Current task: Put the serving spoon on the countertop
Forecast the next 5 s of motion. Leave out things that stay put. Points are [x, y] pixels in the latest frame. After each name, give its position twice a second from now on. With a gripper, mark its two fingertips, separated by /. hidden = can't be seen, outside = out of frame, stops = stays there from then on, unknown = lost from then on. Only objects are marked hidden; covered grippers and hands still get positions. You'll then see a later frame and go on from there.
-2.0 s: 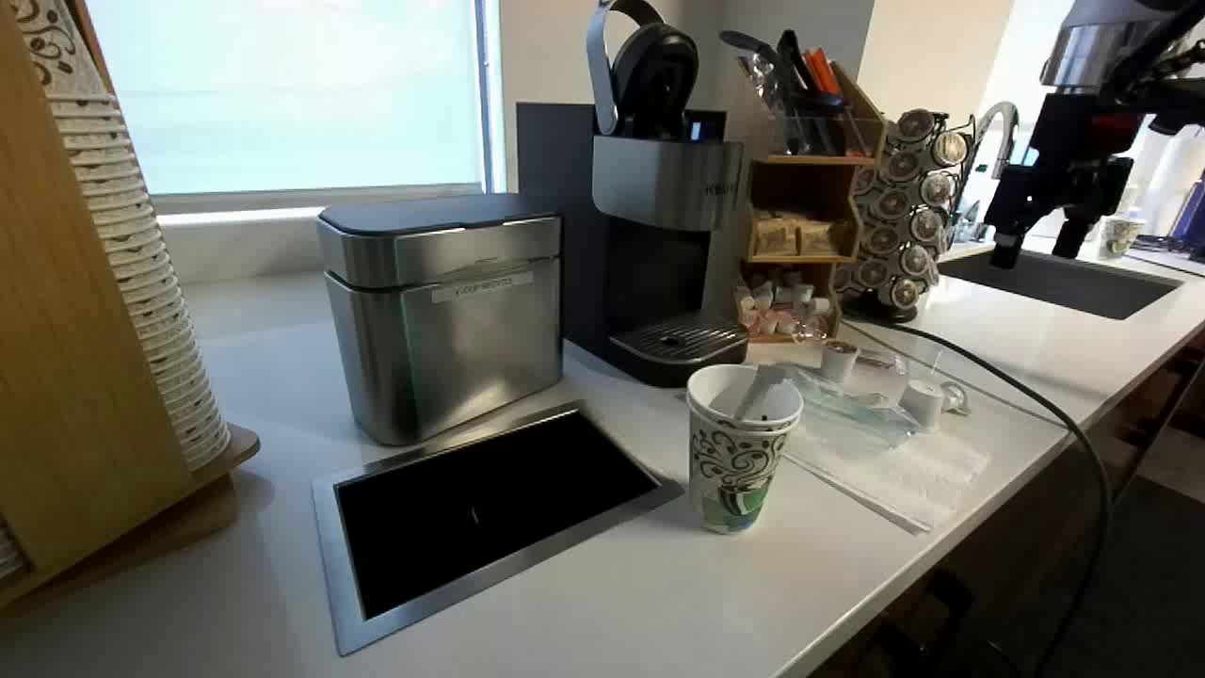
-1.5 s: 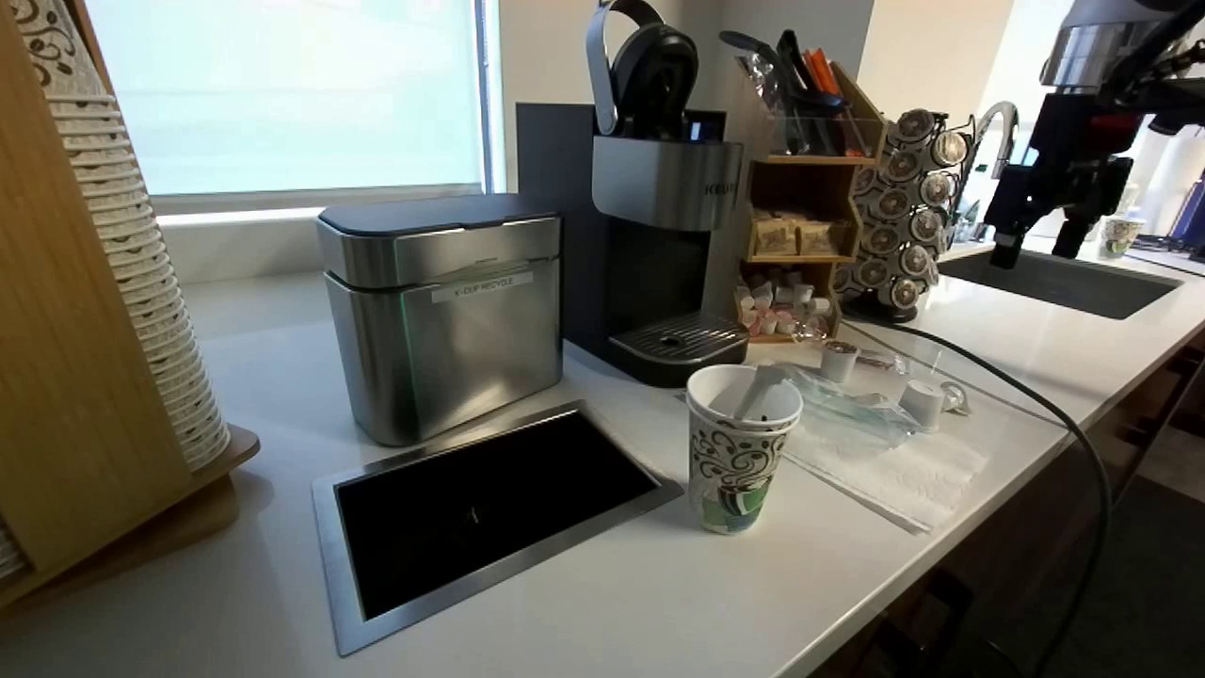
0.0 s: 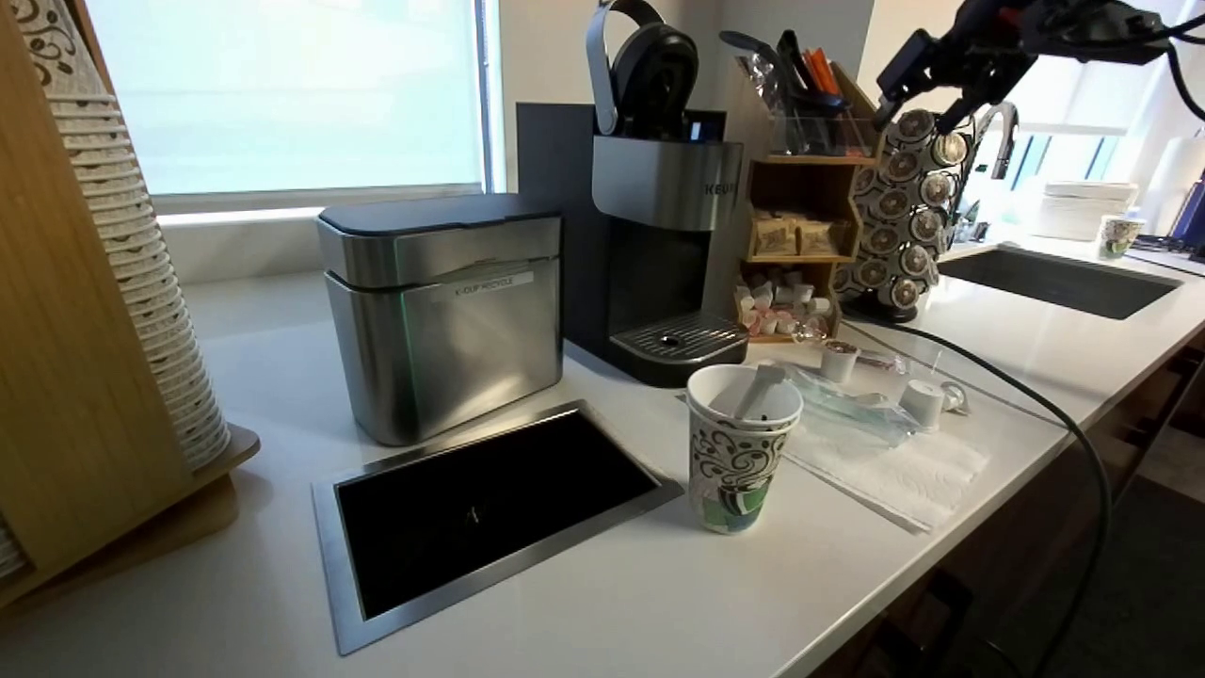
black serving spoon: [787, 89] [787, 89] [787, 89] [787, 89] [787, 89] [787, 89] [787, 89] [787, 89] [787, 87] [836, 76] [904, 62]
gripper: [936, 128]/[876, 126] [944, 21]/[876, 12] [942, 18]/[874, 10] [879, 11]/[820, 21] [860, 3]/[803, 14] [842, 32]/[787, 41] [816, 51]/[770, 58] [823, 65]/[777, 73] [798, 83]/[781, 87] [791, 72]/[779, 74] outside

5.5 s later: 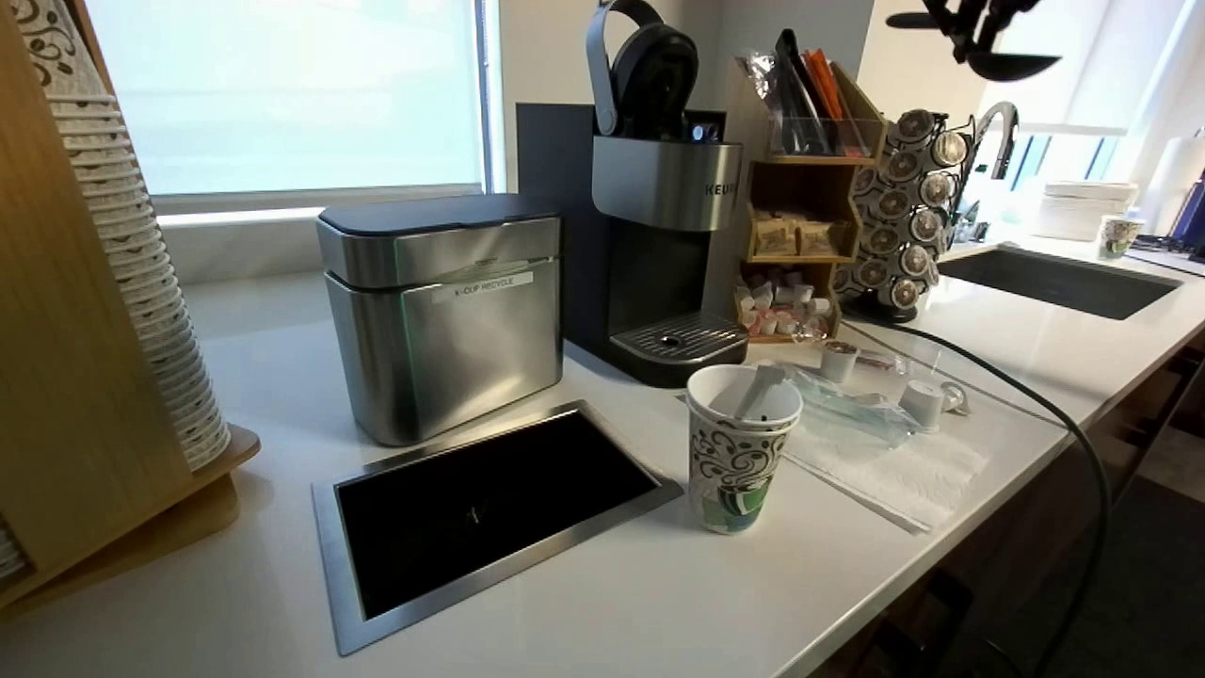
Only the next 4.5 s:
black serving spoon: [975, 47] [1044, 215] [1000, 275] [986, 281] [985, 293] [991, 308] [972, 313] [929, 309] [926, 311] [930, 350]
gripper: [985, 54]/[967, 60] [1069, 221]/[1046, 227] [1018, 280]/[997, 282] [998, 271]/[979, 275] [1005, 324]/[988, 329] [1015, 319]/[1000, 326] [981, 314]/[968, 322] [940, 309]/[929, 317] [935, 309]/[921, 320] [940, 286]/[897, 320]

